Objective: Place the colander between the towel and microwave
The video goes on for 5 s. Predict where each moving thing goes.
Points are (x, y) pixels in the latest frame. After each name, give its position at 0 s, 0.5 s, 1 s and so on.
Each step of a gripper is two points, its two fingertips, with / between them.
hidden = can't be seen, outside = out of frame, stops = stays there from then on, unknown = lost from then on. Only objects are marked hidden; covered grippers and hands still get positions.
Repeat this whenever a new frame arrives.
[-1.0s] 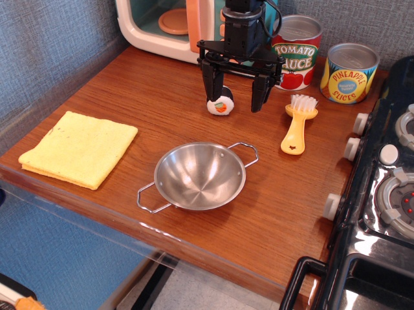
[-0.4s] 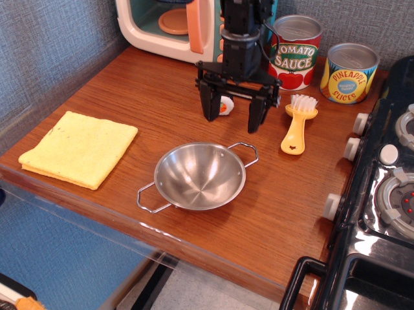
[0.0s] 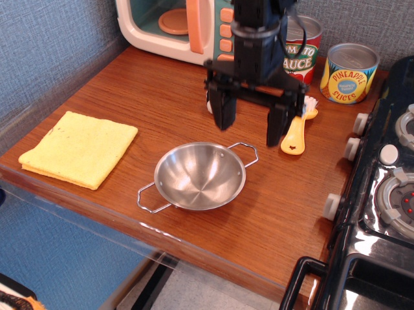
silver metal colander with two handles: (200, 177) (202, 177) (206, 178) (213, 175) (221, 170) (191, 120) (148, 73) (135, 73) (128, 71) (129, 75) (131, 76)
black robot gripper: (224, 130)/(272, 146) (216, 177)/(259, 195) (213, 204)/(246, 222) (228, 197)/(249, 209) (243, 185)/(254, 191) (214, 130)/(225, 135) (169, 74)/(180, 79) (158, 77)/(167, 81) (151, 74)/(160, 77) (148, 76)/(162, 80) (137, 74)/(175, 79)

